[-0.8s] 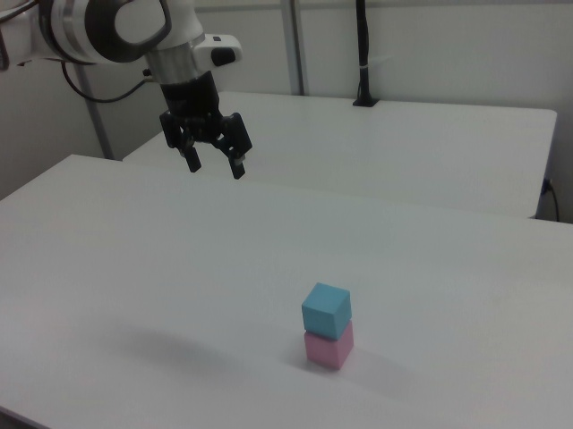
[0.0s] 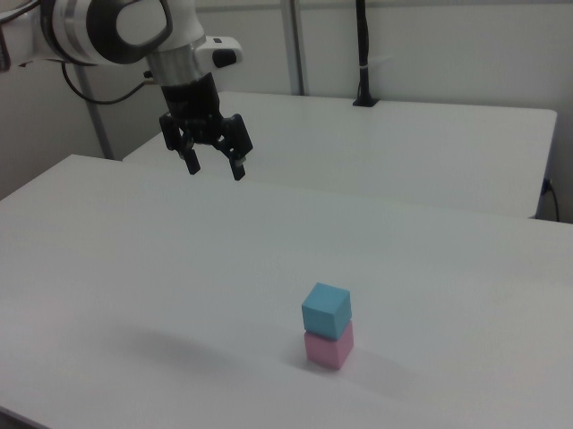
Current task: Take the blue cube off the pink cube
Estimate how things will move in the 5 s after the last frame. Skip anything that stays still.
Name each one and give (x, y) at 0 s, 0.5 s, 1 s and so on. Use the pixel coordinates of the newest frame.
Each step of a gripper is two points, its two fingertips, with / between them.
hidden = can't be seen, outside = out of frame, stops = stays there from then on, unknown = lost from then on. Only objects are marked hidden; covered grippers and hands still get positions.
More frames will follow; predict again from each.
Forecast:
blue cube: (327, 310) (327, 310) (327, 310) (327, 310) (330, 309) (339, 312) (376, 337) (413, 362) stops
gripper: (238, 178)/(196, 173) (295, 227)/(241, 226) (341, 283)/(289, 276) (348, 307)/(302, 295) (348, 317)/(306, 306) (350, 313)/(322, 304) (400, 316)/(369, 311) (427, 362)/(395, 356) (445, 348)/(393, 337) (357, 222)/(312, 211) (246, 174)/(204, 165)

